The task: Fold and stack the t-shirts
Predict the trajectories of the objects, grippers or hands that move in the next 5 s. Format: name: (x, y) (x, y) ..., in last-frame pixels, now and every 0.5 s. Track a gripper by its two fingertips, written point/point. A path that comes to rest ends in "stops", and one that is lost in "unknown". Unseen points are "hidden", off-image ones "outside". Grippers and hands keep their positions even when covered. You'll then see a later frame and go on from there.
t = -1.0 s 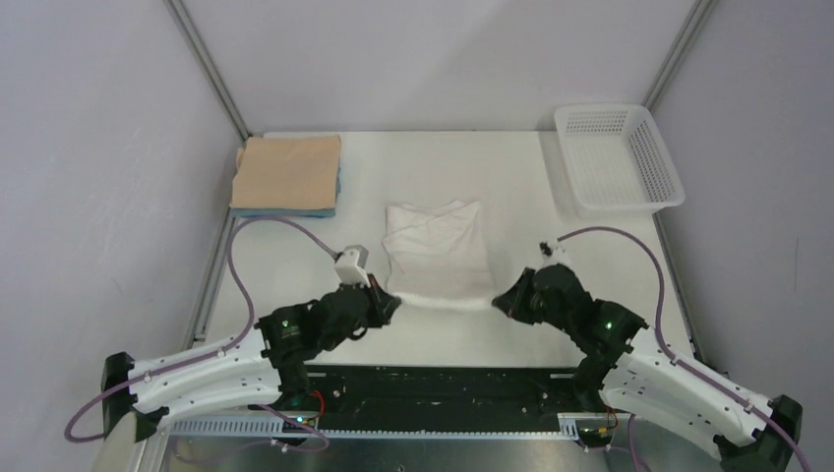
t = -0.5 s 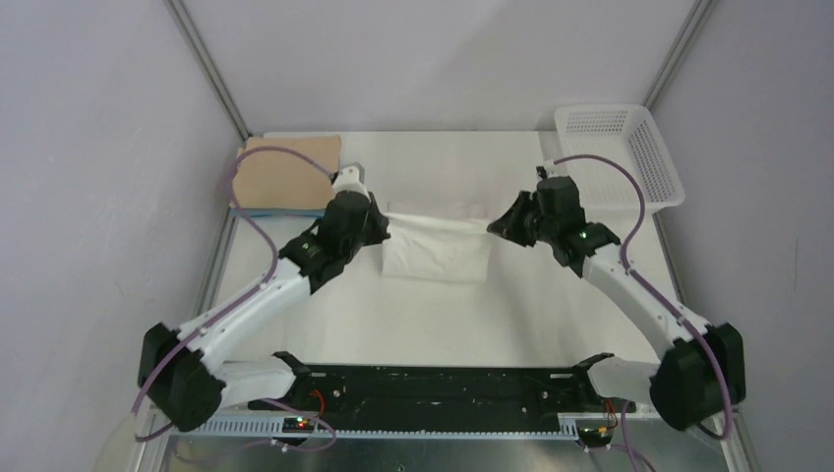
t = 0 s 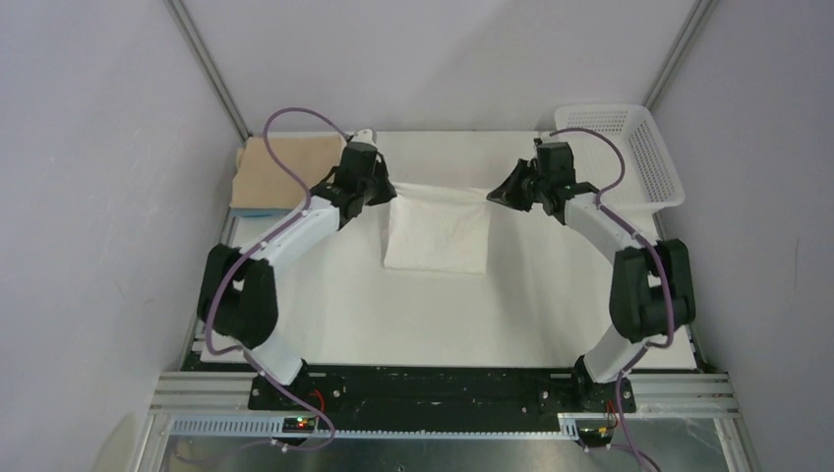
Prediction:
white t-shirt: (438, 228) (437, 226) (437, 226) (437, 227) (434, 227) (434, 227) (434, 227) (425, 221) (378, 196) (336, 170) (323, 156)
robot's left gripper: (391, 189)/(391, 189) (379, 191)/(397, 185) (391, 189)/(419, 178) (404, 199)/(430, 186) (390, 198)/(418, 186) (372, 208)/(402, 198) (392, 224)/(410, 218) (395, 213)/(395, 213) (352, 164)/(352, 164) (324, 127)/(324, 127) (306, 108)/(306, 108)
robot's right gripper: (491, 197)/(491, 197) (478, 183)/(495, 196) (459, 179)/(480, 194) (451, 187)/(470, 203) (463, 181)/(485, 196) (503, 236)/(532, 250) (513, 247)/(543, 261) (519, 248)/(550, 261) stops

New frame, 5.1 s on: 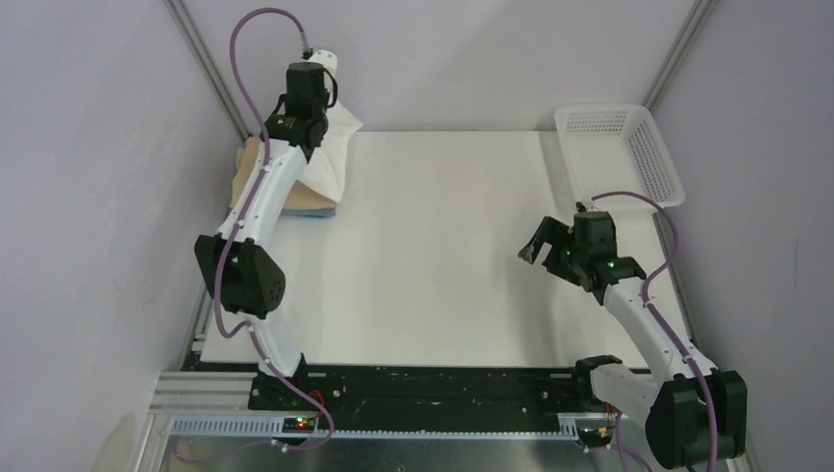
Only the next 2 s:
white t-shirt: (319, 151) (305, 160) (297, 163) stops
robot's left gripper: (299, 111)/(299, 111) (277, 141)/(277, 141) (229, 151)/(254, 149) (227, 160)/(259, 145) (274, 187)/(313, 170)
robot's right gripper: (521, 253)/(552, 268) (523, 253)/(554, 268) (524, 256)/(555, 272) (527, 249)/(558, 265) (542, 266)/(573, 281)

